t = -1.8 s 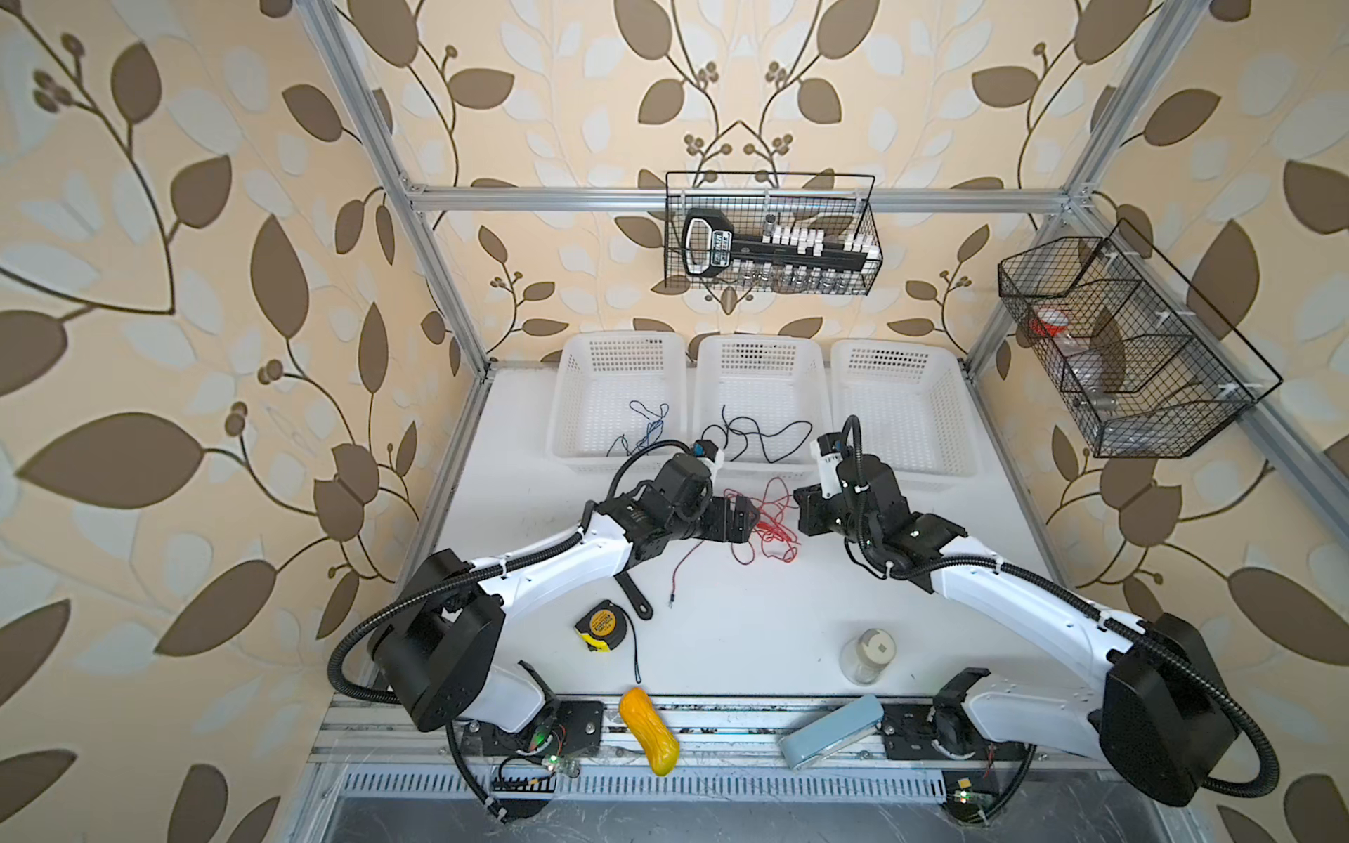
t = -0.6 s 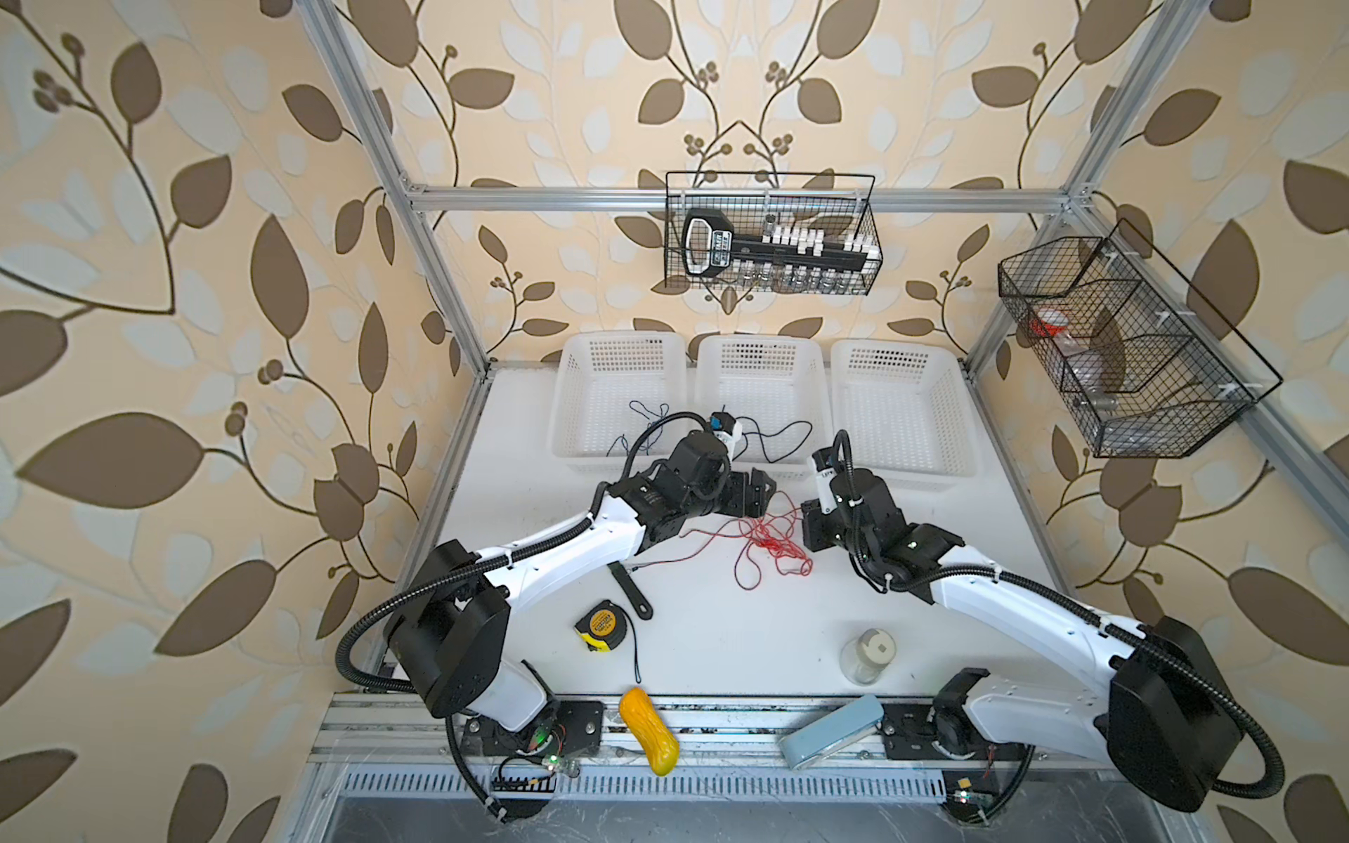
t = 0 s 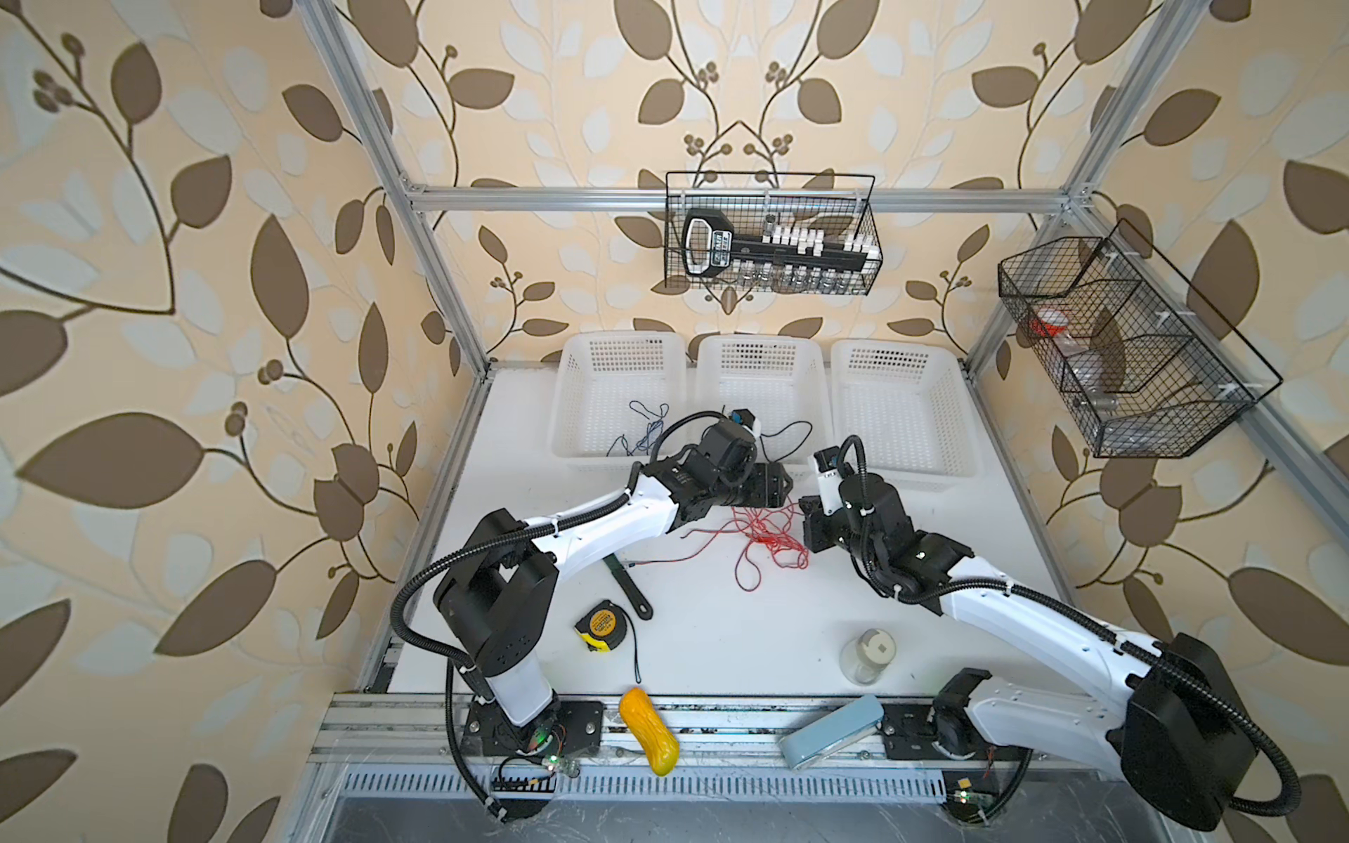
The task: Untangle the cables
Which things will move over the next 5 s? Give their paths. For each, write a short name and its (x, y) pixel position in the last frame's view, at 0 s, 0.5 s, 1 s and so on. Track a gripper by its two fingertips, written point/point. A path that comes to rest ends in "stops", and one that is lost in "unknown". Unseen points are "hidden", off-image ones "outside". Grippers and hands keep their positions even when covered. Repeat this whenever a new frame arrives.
short red cable: (763, 525) (763, 527) (763, 527) (765, 527) (767, 523) (763, 511) (739, 502) (681, 520) (706, 518) (730, 511) (742, 501)
long looped red cable: (774, 546) (774, 546) (774, 546) (776, 550) (779, 545) (789, 534) (801, 527) (811, 539) stops
left gripper: (793, 483)/(788, 495) (805, 487)/(801, 500) (803, 489)/(799, 501) (798, 495)/(796, 499) (777, 493)/(776, 497) (736, 494)/(736, 498) (687, 497)/(689, 501) (666, 502)/(668, 507) (690, 492)/(691, 497) (717, 479)/(718, 483) (740, 473)/(741, 477)
right gripper: (799, 502)/(801, 497) (797, 504)/(799, 500) (799, 506)/(801, 501) (799, 503)/(801, 499) (812, 500)/(814, 496) (840, 501)/(843, 497) (869, 505)/(873, 500) (871, 507)/(879, 502) (816, 503)/(841, 496) (770, 506)/(790, 494) (740, 508)/(755, 495)

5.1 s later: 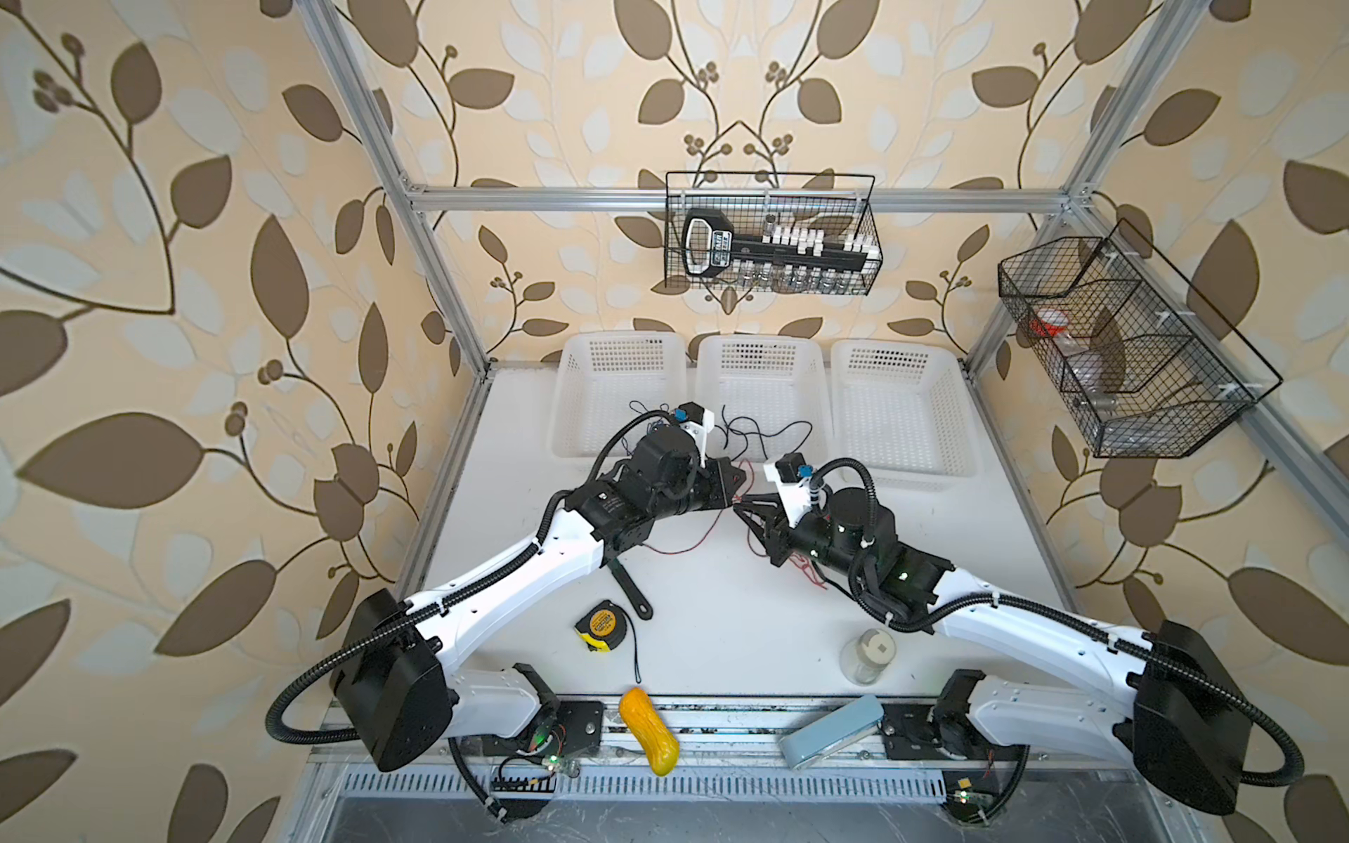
short red cable: (744, 499) (746, 506) (763, 521) (853, 413) (894, 443) hidden (866, 440) stops
left gripper: (744, 472)/(746, 476) (748, 470)/(748, 476) (765, 459)/(763, 481) (736, 458)/(734, 481) (735, 466)/(737, 487) (733, 483)/(733, 504) (733, 489)/(733, 510) (730, 495)/(730, 516) (722, 504)/(723, 526) stops
right gripper: (733, 508)/(748, 495) (736, 502)/(740, 497) (755, 485)/(759, 481) (852, 418)/(856, 413) (878, 418)/(883, 414) (862, 406)/(870, 401) (862, 399)/(877, 392) (845, 425)/(865, 418) (805, 489)/(825, 480) (772, 538)/(790, 527) (767, 541)/(778, 530)

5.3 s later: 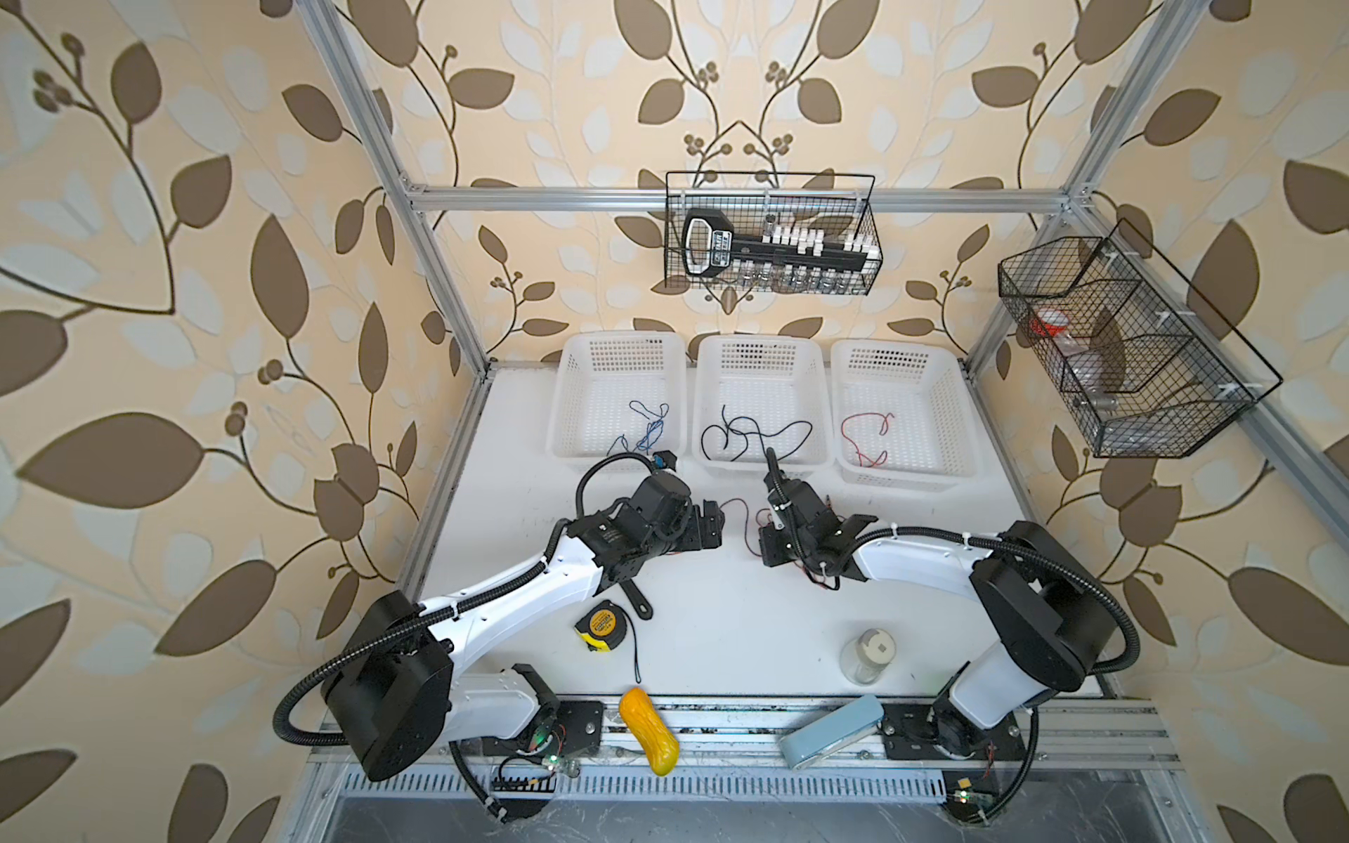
red cable with clip: (740, 525) (750, 497) (770, 458) (822, 407) (904, 344) (925, 344) (907, 391) (891, 426) (885, 442) stops
right gripper: (761, 535)/(765, 529) (768, 493)/(772, 489) (790, 446)/(794, 442) (848, 376)/(852, 372) (934, 312)/(939, 308) (952, 306)/(957, 302) (935, 346)/(939, 342) (908, 399)/(912, 395) (891, 426)/(899, 420) (888, 424)/(908, 418) (826, 445)/(849, 439)

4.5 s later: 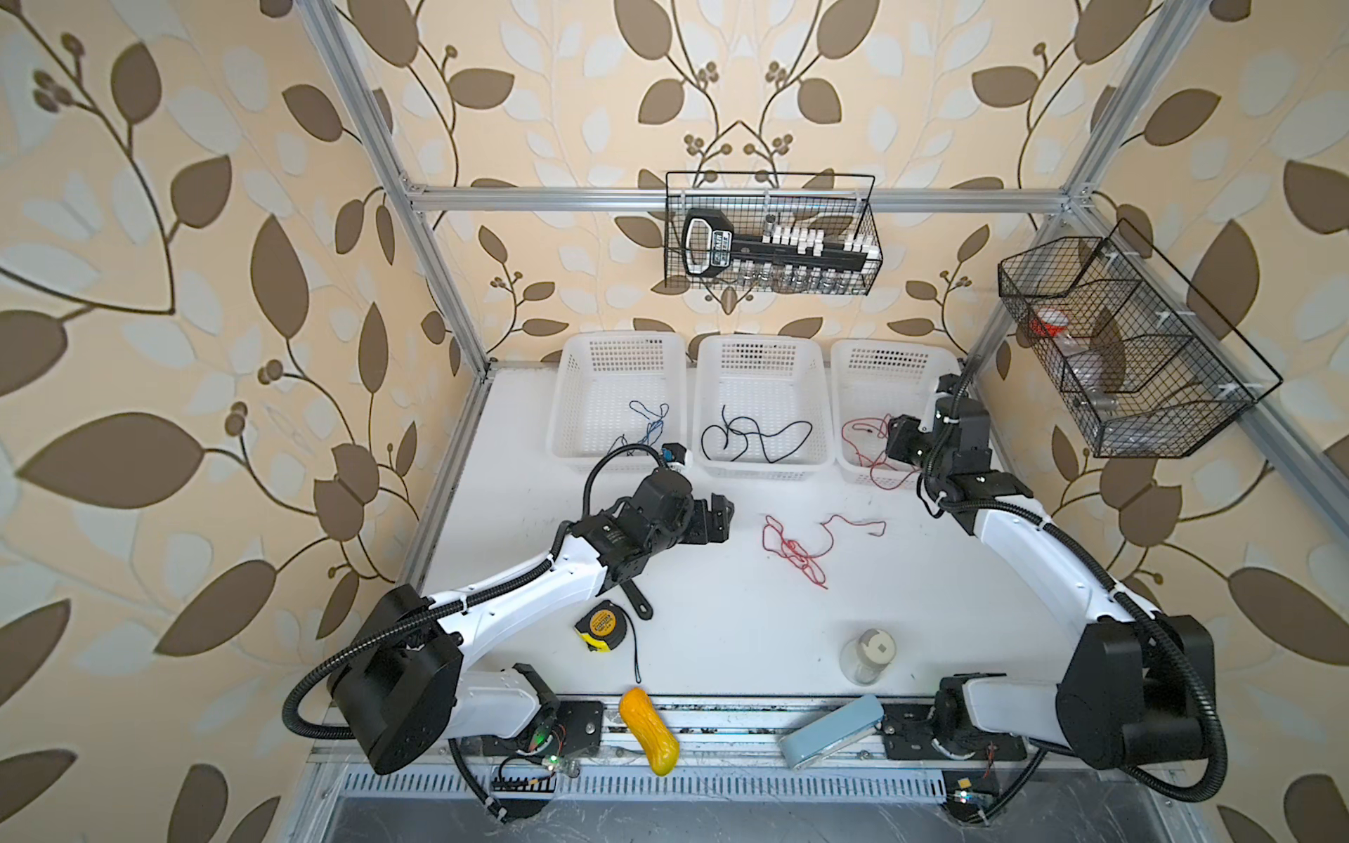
long looped red cable: (814, 548) (814, 548) (814, 548) (814, 548) (813, 548) (805, 554) (788, 553) (779, 520) (777, 499) (809, 457) (862, 418)
right gripper: (887, 424)/(908, 417) (822, 447)/(845, 440) (793, 512)/(814, 502) (788, 530)/(806, 519) (775, 540)/(790, 528) (763, 524)/(773, 517) (764, 510)/(769, 506) (762, 481)/(766, 477) (765, 464)/(769, 460) (811, 418)/(815, 414) (877, 370)/(881, 365)

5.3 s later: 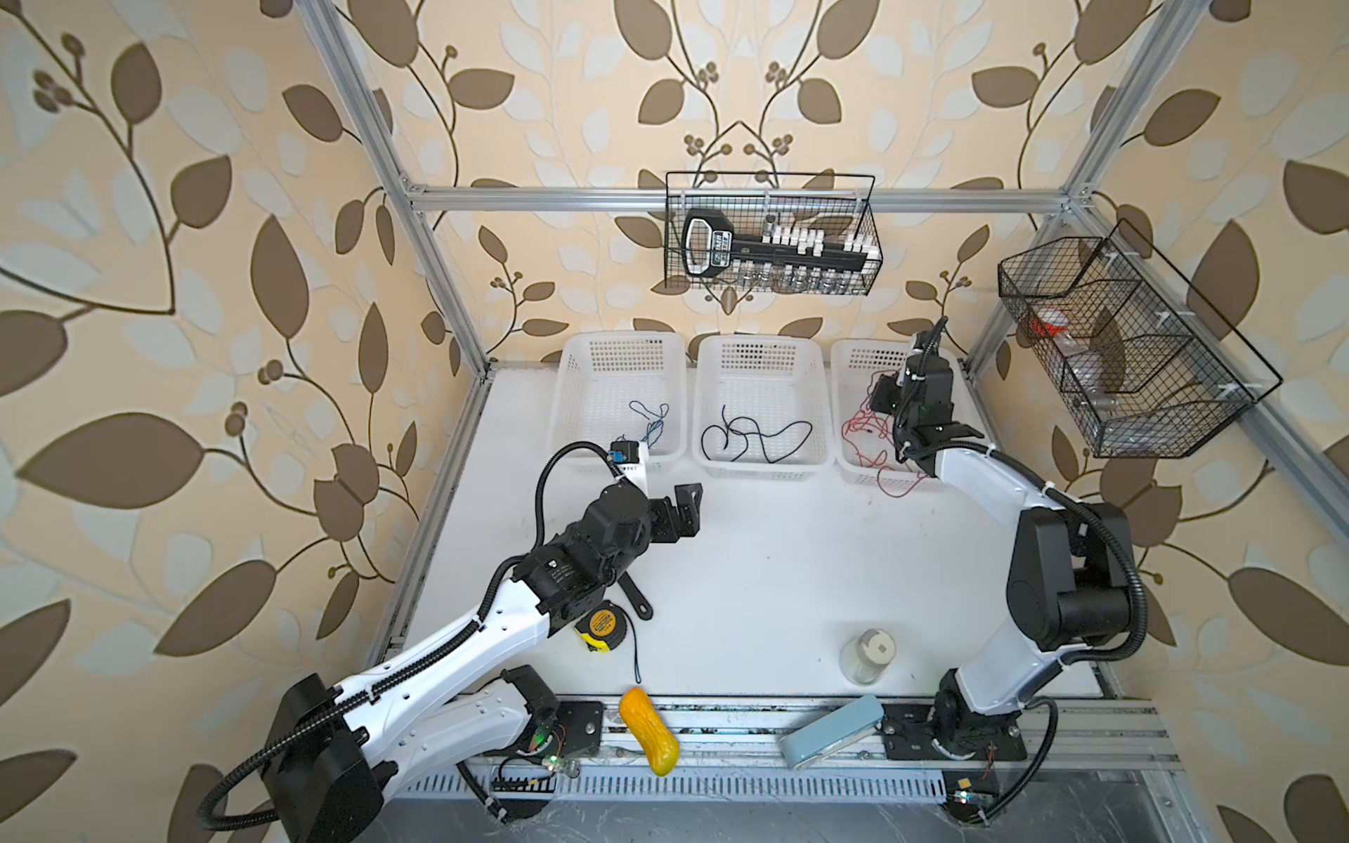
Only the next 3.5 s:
left gripper: (694, 485)/(700, 502) (683, 488)/(695, 500) (662, 487)/(679, 489) (588, 491)/(608, 494) (514, 495)/(538, 499) (504, 509)/(527, 510) stops
right gripper: (877, 379)/(881, 375) (891, 379)/(906, 372) (898, 381)/(917, 375) (903, 429)/(924, 426) (908, 476)/(932, 476) (896, 482)/(921, 485) (892, 489)/(917, 493) (887, 490)/(912, 494)

